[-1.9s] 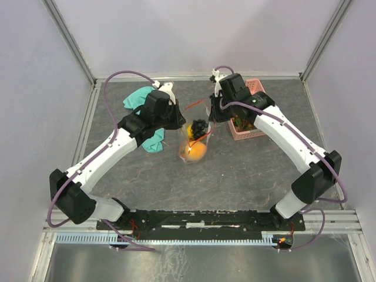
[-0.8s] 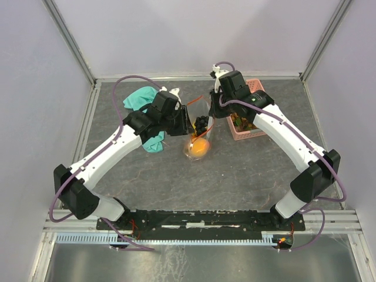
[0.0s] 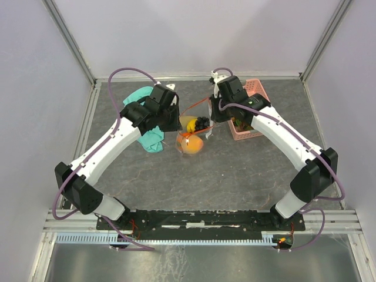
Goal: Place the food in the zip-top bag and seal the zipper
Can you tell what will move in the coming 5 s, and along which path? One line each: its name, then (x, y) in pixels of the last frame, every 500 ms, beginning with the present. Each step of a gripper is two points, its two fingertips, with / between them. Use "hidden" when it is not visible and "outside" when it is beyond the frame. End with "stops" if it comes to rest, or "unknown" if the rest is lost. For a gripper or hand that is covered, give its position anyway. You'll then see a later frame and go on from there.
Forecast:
bunch of yellow-brown longans: (246, 119) (246, 119) (246, 119) (246, 119) (246, 118) (244, 114) (244, 101) (241, 87) (219, 90) (211, 111) (210, 123)
light orange fruit with leaf: (192, 144) (185, 145) (184, 144) (183, 144) (183, 144) (183, 144) (183, 144) (182, 142) stops
red-orange round fruit: (186, 139) (181, 137) (181, 137) (181, 137) (181, 137) (181, 137) (181, 137) (180, 135) stops
bunch of black grapes: (202, 123) (202, 129) (201, 131) stops
robot's left gripper: (181, 128)/(181, 128) (181, 126)/(181, 126) (181, 125)/(181, 125) (182, 126)/(182, 126) (182, 127)/(182, 127) (182, 127)/(182, 127) (182, 126)/(182, 126) (185, 122)/(185, 122) (188, 119)/(188, 119) (190, 119)/(190, 119) (191, 121)/(191, 121)
robot's right gripper: (212, 118)/(212, 118) (212, 109)/(221, 106) (237, 116)/(248, 116) (238, 127)/(250, 128) (237, 128)/(247, 130) (244, 126)/(245, 126) (248, 116)/(249, 116) (243, 105)/(243, 106) (223, 106)/(223, 106) (214, 128)/(215, 128) (215, 138)/(215, 138)

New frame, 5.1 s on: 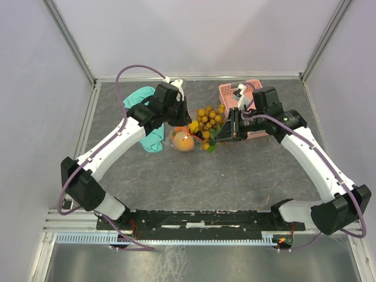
bunch of yellow-brown longans: (210, 124) (208, 126) (209, 119) (212, 111) (213, 108) (214, 112) (213, 118) (210, 118) (209, 117) (209, 115) (209, 113)
light orange fruit with leaf: (183, 141) (184, 142) (186, 147) (189, 148) stops
red-orange round fruit: (179, 135) (178, 137) (178, 141) (178, 144) stops
yellow fruit: (196, 126) (195, 127) (192, 130) (189, 134) (188, 136) (188, 136) (187, 136) hidden hidden hidden hidden
robot's left gripper: (191, 121)/(191, 121) (191, 126)/(191, 126) (194, 131)/(194, 131) (197, 132)/(197, 132) (199, 130)/(199, 130) (200, 128)/(200, 128) (199, 128)/(199, 128) (199, 132)/(199, 132) stops
robot's right gripper: (214, 139)/(215, 139) (212, 139)/(212, 139) (214, 129)/(214, 129) (215, 120)/(215, 120) (216, 115)/(216, 115) (214, 123)/(215, 123) (213, 130)/(213, 131) (210, 129)/(210, 129) (209, 125)/(209, 125) (209, 123)/(210, 123) (208, 119)/(209, 120)

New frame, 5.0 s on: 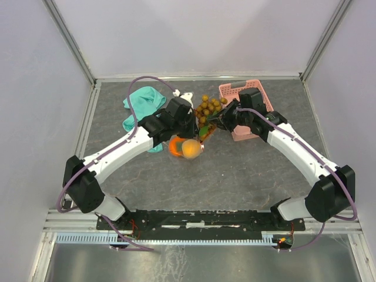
clear zip-top bag with orange zipper: (193, 137) (194, 136) (195, 137) (195, 137) (196, 137) (196, 137) (202, 134) (210, 132) (208, 136) (205, 139) (203, 139)
bunch of yellow-brown longans: (209, 113) (210, 115) (209, 122) (208, 130) (208, 133) (208, 133) (209, 130) (211, 128) (209, 133) (207, 137) (205, 139)
light orange fruit with leaf: (191, 149) (192, 148) (188, 148) (185, 148) (184, 148) (183, 148) (192, 148) (205, 152) (202, 154) (198, 155) (190, 150)
red-orange round fruit: (178, 146) (178, 146) (176, 144) (175, 141) (174, 140) (173, 140) (185, 143) hidden hidden (190, 150) hidden
robot's left gripper: (199, 133)/(199, 133) (200, 130)/(200, 130) (201, 131)/(201, 131) (198, 131)/(198, 131) (196, 131)/(196, 131) (197, 132)/(197, 132) (197, 132)/(197, 132) (195, 126)/(195, 126) (194, 131)/(194, 131) (195, 129)/(195, 129) (195, 125)/(195, 125)
robot's right gripper: (209, 120)/(209, 120) (209, 124)/(209, 124) (203, 135)/(203, 135) (197, 135)/(207, 139) (221, 126)/(230, 128) (223, 142)/(229, 145) (223, 139)/(223, 139) (227, 119)/(227, 119) (226, 128)/(230, 129) (212, 125)/(216, 121) (203, 131)/(205, 120)

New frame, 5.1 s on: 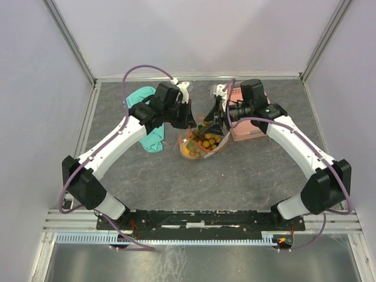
bunch of yellow-brown longans: (205, 139) (205, 141) (206, 142) (207, 142) (208, 141) (210, 141) (214, 140) (213, 141) (211, 140) stops
robot's left gripper: (196, 126)/(196, 126) (197, 125)/(197, 125) (197, 124)/(197, 124) (172, 124)/(180, 126) (170, 137)/(179, 145) (184, 138)/(184, 139) (186, 137)/(186, 137) (187, 138)/(187, 138) (186, 136)/(186, 136) stops
robot's right gripper: (203, 132)/(204, 121) (199, 139)/(199, 129) (197, 136)/(197, 136) (198, 132)/(198, 132) (198, 132)/(198, 132) (200, 132)/(200, 132) (206, 132)/(206, 132) (200, 136)/(200, 136) (197, 136)/(197, 132) (202, 136)/(202, 129) (198, 134)/(198, 134)

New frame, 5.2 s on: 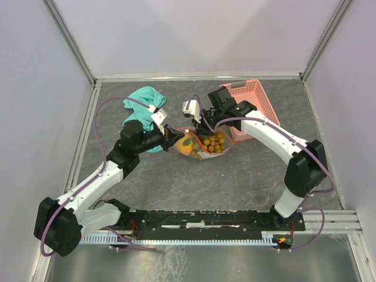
bunch of yellow-brown longans: (210, 143) (208, 143) (207, 143) (207, 143) (208, 143) (208, 142) (208, 141) (207, 141) (205, 143) (202, 145) (206, 147)
robot's left gripper: (185, 134)/(185, 134) (184, 134)/(184, 134) (184, 134)/(184, 134) (184, 134)/(184, 134) (184, 134)/(184, 134) (184, 133)/(184, 133) (186, 133)/(187, 135) (187, 133)/(187, 133) (185, 131)/(185, 131) (179, 130)/(179, 130) (172, 131)/(172, 131)
robot's right gripper: (195, 134)/(195, 134) (194, 136)/(194, 133) (199, 135)/(200, 126) (196, 137)/(196, 125) (185, 134)/(185, 125) (185, 132)/(185, 132) (185, 132)/(185, 132) (189, 131)/(189, 131) (197, 129)/(197, 129) (202, 129)/(202, 129) (209, 131)/(209, 131)

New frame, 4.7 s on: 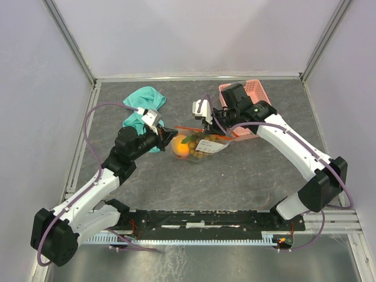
clear zip-top bag with orange zipper: (202, 143) (207, 145) (215, 146) (214, 146) (212, 147) (210, 148) (206, 147) (199, 146) (198, 145) (203, 161) (208, 178)
bunch of yellow-brown longans: (203, 146) (207, 148) (216, 149) (215, 149) (213, 150) (210, 151) (208, 149) (201, 146) (201, 145) (209, 163) (216, 178)
light orange fruit with leaf: (181, 146) (186, 146) (197, 145) (197, 145) (192, 148) (190, 149) (188, 150) (181, 150) (181, 150) (186, 164) (191, 178)
red-orange round fruit: (183, 151) (189, 152) (199, 151) (198, 151) (194, 153) (192, 153) (190, 154) (186, 154) (185, 154) (186, 155) (189, 162)
robot's left gripper: (176, 130)/(176, 130) (170, 131)/(170, 131) (164, 131)/(164, 131) (172, 119)/(180, 129) (195, 125)/(197, 139) (204, 133)/(204, 139) (202, 137)/(202, 137) (191, 134)/(191, 134) (187, 132)/(188, 136) (164, 124)/(174, 135) (131, 131)/(150, 132)
robot's right gripper: (204, 131)/(204, 131) (212, 132)/(212, 132) (225, 138)/(225, 138) (223, 139)/(223, 139) (218, 138)/(218, 138) (215, 138)/(215, 138) (217, 136)/(217, 136) (230, 133)/(230, 133) (224, 132)/(224, 131) (221, 134)/(228, 124) (235, 133)/(254, 125)

